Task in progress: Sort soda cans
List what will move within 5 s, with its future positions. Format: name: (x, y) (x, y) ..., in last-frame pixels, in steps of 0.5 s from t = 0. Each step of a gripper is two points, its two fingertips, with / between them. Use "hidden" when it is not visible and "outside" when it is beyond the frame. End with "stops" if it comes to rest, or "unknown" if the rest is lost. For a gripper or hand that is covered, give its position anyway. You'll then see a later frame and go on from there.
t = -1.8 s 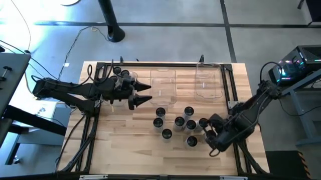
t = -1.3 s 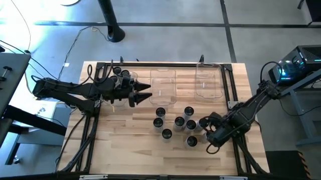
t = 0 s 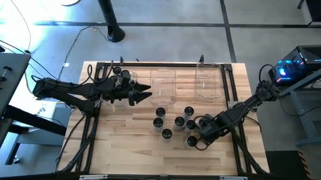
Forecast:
slim silver soda can: (207, 137) (207, 137) (207, 136) (205, 133) (202, 129) (195, 99) (198, 70) (207, 66) (211, 71) (211, 69) (212, 71)
robot's left gripper: (151, 87)/(152, 94) (151, 88)/(152, 94) (151, 88)/(152, 94) (151, 88)/(152, 94) (140, 73)/(140, 80) (136, 67)/(137, 75) (136, 67)/(135, 76) (135, 64)/(134, 71) (134, 62)/(135, 69) stops
robot's right gripper: (210, 137)/(218, 130) (211, 139)/(219, 131) (212, 139)/(219, 132) (212, 139)/(218, 132) (215, 140)/(220, 132) (199, 98)/(205, 93) (199, 73)/(207, 71) (208, 69)/(216, 67) (210, 74)/(218, 71) stops

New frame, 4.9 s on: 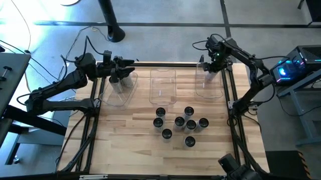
robot's left gripper: (135, 62)/(135, 68) (135, 63)/(136, 69) (135, 64)/(136, 70) (135, 64)/(136, 71) (135, 65)/(136, 71) (135, 65)/(136, 72) (135, 65)/(136, 72) (135, 65)/(136, 72) (135, 66)/(136, 73) (136, 70)/(135, 77) (137, 70)/(135, 77)
robot's right gripper: (210, 73)/(217, 71) (209, 73)/(218, 71) (209, 73)/(218, 72) (209, 71)/(218, 70) (209, 71)/(220, 70) (211, 68)/(223, 66) (209, 59)/(221, 57) (201, 56)/(212, 51) (181, 71)/(187, 64) (170, 96)/(175, 86) (174, 121)/(176, 107)

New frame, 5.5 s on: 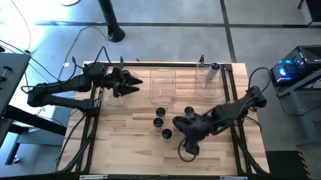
slim silver soda can: hidden hidden hidden hidden hidden hidden hidden hidden (174, 142) (173, 102) (178, 68)
robot's left gripper: (143, 83)/(140, 90) (143, 94)/(137, 103) (143, 95)/(136, 103) (143, 95)/(137, 103) (143, 95)/(137, 103) (143, 95)/(137, 103) (143, 95)/(137, 103) (143, 95)/(137, 103) (143, 95)/(136, 103) (142, 97)/(135, 105) (141, 101)/(131, 109)
robot's right gripper: (183, 145)/(186, 131) (184, 145)/(194, 135) (184, 143)/(194, 134) (185, 143)/(196, 135) (183, 146)/(194, 138) (181, 149)/(192, 141) (180, 149)/(189, 143) (178, 152)/(186, 146) (176, 150)/(183, 144) (171, 104)/(179, 101) (179, 65)/(188, 63)

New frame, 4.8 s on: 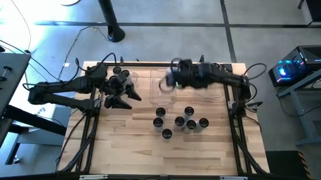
slim silver soda can: (173, 78) (185, 60) (199, 64) (208, 78) (208, 77) (208, 78) stops
robot's left gripper: (141, 101)/(132, 108) (142, 95)/(133, 103) (141, 84)/(134, 91) (139, 79)/(132, 85) stops
robot's right gripper: (174, 75)/(183, 74) (185, 59)/(193, 56) (203, 70)/(211, 67) (211, 81)/(219, 80) (210, 79)/(218, 78) (207, 83)/(214, 81) (208, 78)/(215, 77) (207, 78)/(216, 77) (207, 78)/(217, 77) (212, 80)/(222, 79) (211, 83)/(221, 82)

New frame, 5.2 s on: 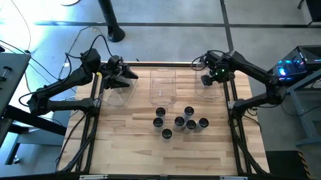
slim silver soda can: (202, 125) (202, 125) (202, 125) (202, 125) (202, 125) hidden hidden hidden hidden (202, 117) (200, 110)
robot's left gripper: (138, 78)/(130, 85) (138, 78)/(131, 84) (139, 76)/(132, 82) (137, 82)/(127, 88) (137, 80)/(129, 87) (142, 81)/(135, 86) (142, 80)/(134, 85) (142, 80)/(134, 85) (142, 80)/(134, 85) (142, 84)/(132, 89) (134, 79)/(122, 85)
robot's right gripper: (208, 86)/(218, 83) (198, 96)/(206, 92) (194, 110)/(201, 105) (199, 123)/(208, 119) (200, 125)/(209, 120) (199, 124)/(208, 118) (200, 126)/(209, 119) (200, 128)/(209, 122) (200, 126)/(206, 121) (205, 118)/(211, 113) (198, 106)/(204, 102)

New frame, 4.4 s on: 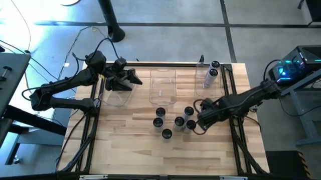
slim silver soda can: (203, 118) (201, 111) (199, 104) (199, 104) (197, 104) (184, 93) (173, 81) (173, 81) (177, 83) (180, 84) (181, 83)
clear plastic bin: (163, 87) (163, 87) (163, 87) (163, 87) (163, 87) (163, 87) (163, 87) (165, 87) (172, 87) (177, 87) (177, 87)
robot's left gripper: (142, 84)/(132, 89) (135, 80)/(124, 87) (134, 78)/(122, 84) (134, 77)/(123, 83) (134, 76)/(124, 82) (136, 73)/(128, 79) (137, 73)/(130, 81) (139, 75)/(138, 82) (142, 76)/(142, 83) stops
robot's right gripper: (206, 120)/(213, 115) (198, 108)/(205, 103) (198, 107)/(205, 102) (199, 107)/(206, 102) (200, 106)/(206, 101) (180, 95)/(186, 89) (172, 81)/(178, 77) (172, 80)/(177, 76) (180, 84)/(185, 79) (180, 84)/(184, 79) (181, 86)/(188, 78)

